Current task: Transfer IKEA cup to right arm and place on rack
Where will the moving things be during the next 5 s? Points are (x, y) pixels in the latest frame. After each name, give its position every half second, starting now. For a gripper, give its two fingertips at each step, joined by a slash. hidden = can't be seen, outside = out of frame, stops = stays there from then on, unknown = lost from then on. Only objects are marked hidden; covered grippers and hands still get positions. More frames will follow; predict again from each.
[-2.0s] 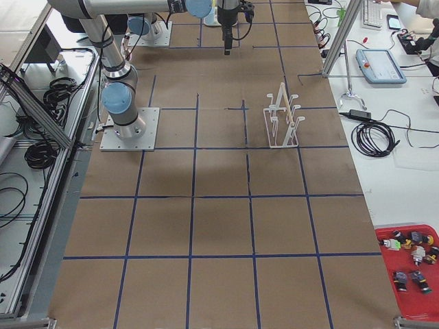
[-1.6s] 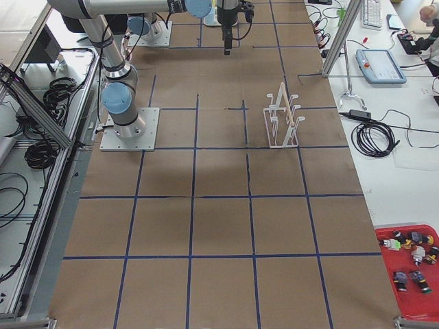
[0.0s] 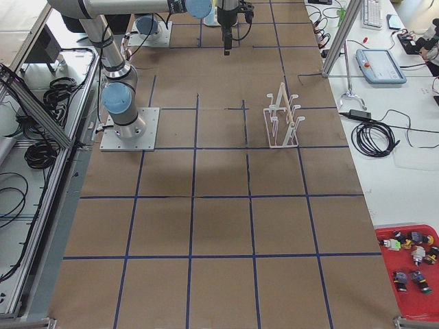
robot's left gripper: outside outside outside/(230, 1) (236, 6)/(236, 13) (233, 14)/(234, 21) (230, 15)/(231, 22) (231, 16)/(231, 21) (231, 16)/(231, 16) outside/(232, 0) outside outside
robot's right gripper: (225, 42)/(227, 55) (225, 42)/(226, 55) (225, 42)/(227, 55) (226, 43)/(227, 56) (226, 43)/(227, 56) (226, 43)/(228, 56) (226, 42)/(228, 55) (226, 42)/(228, 55) (227, 41)/(228, 55) (228, 40)/(229, 54) (239, 36)/(241, 52)

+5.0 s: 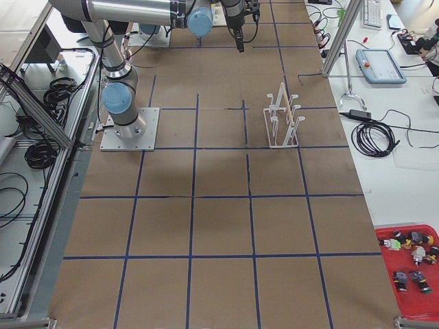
white cup: hidden hidden (267, 9) (264, 19) (261, 29) (259, 36) stops
robot's left gripper: outside outside (262, 10)/(262, 10) (261, 24)/(260, 24) (258, 32)/(257, 33) (252, 36)/(252, 36) stops
robot's right gripper: (240, 36)/(242, 52) (249, 22)/(247, 41) (255, 14)/(249, 35) (258, 17)/(250, 35) (259, 31)/(249, 46) (261, 33)/(251, 48) (262, 33)/(252, 49) (260, 34)/(250, 49) (262, 33)/(252, 49) (265, 33)/(255, 48) (266, 32)/(256, 48)

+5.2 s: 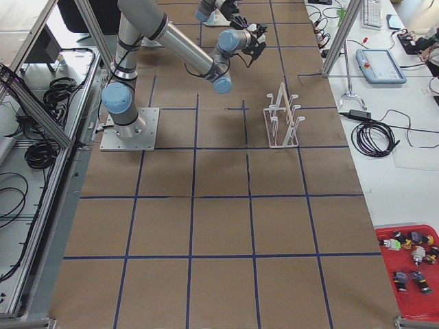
white cup: (258, 38) (258, 38) (258, 38) (258, 38) (259, 38) (263, 39) (270, 42) (277, 45) (286, 53) (295, 62) (300, 70)
robot's left gripper: (251, 36)/(251, 36) (251, 36)/(251, 36) (251, 36)/(251, 36) (251, 35)/(251, 36) (251, 35)/(250, 35) (253, 33)/(247, 34) (252, 28)/(244, 29) (251, 16)/(245, 17) (255, 8)/(251, 8) (249, 1)/(250, 3) outside
robot's right gripper: (266, 32)/(256, 47) (264, 32)/(253, 46) (264, 31)/(254, 46) (263, 31)/(254, 45) (263, 32)/(255, 43) (263, 33)/(255, 44) (266, 33)/(258, 44) (281, 37)/(274, 50) (292, 50)/(288, 65) (300, 59)/(301, 73) (305, 62)/(307, 75)

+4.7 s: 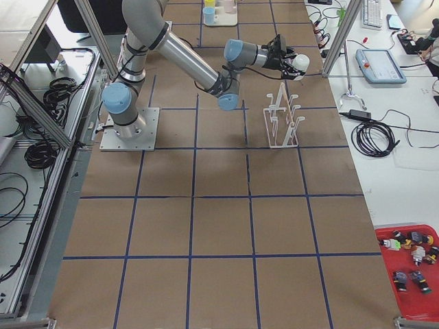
white cup: (299, 66) (301, 74) (303, 81) (301, 84) (300, 88) (296, 95) (295, 98) (294, 101) stops
robot's left gripper: outside/(245, 2) outside outside outside outside outside outside (205, 0)/(205, 6) (207, 8)/(206, 14) (208, 11)/(207, 18) (208, 14)/(208, 21)
robot's right gripper: (303, 60)/(305, 73) (306, 66)/(308, 79) (308, 75)/(310, 87) (307, 81)/(309, 93) (304, 84)/(306, 96) (302, 83)/(304, 96) (301, 82)/(304, 98) (303, 75)/(306, 91) (305, 57)/(309, 74) (297, 35)/(305, 51) (287, 15)/(296, 33)

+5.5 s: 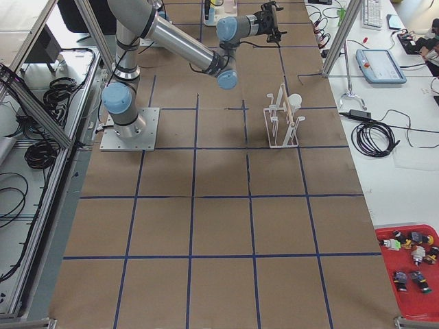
light blue cup: (209, 16) (211, 11) hidden hidden hidden hidden hidden hidden hidden (264, 24) (264, 26)
robot's left gripper: (208, 16)/(208, 21) (210, 17)/(209, 17) (217, 3)/(217, 3) outside outside outside outside outside/(260, 0) (257, 15)/(257, 15) (258, 24)/(257, 24) (257, 27)/(256, 27)
robot's right gripper: (283, 12)/(286, 33) (274, 13)/(272, 34) (270, 12)/(264, 32) (269, 8)/(264, 28) (270, 9)/(263, 28) (271, 10)/(262, 28) (271, 12)/(262, 29) (267, 10)/(258, 28) (268, 12)/(259, 29) (270, 19)/(260, 35) (270, 21)/(260, 38)

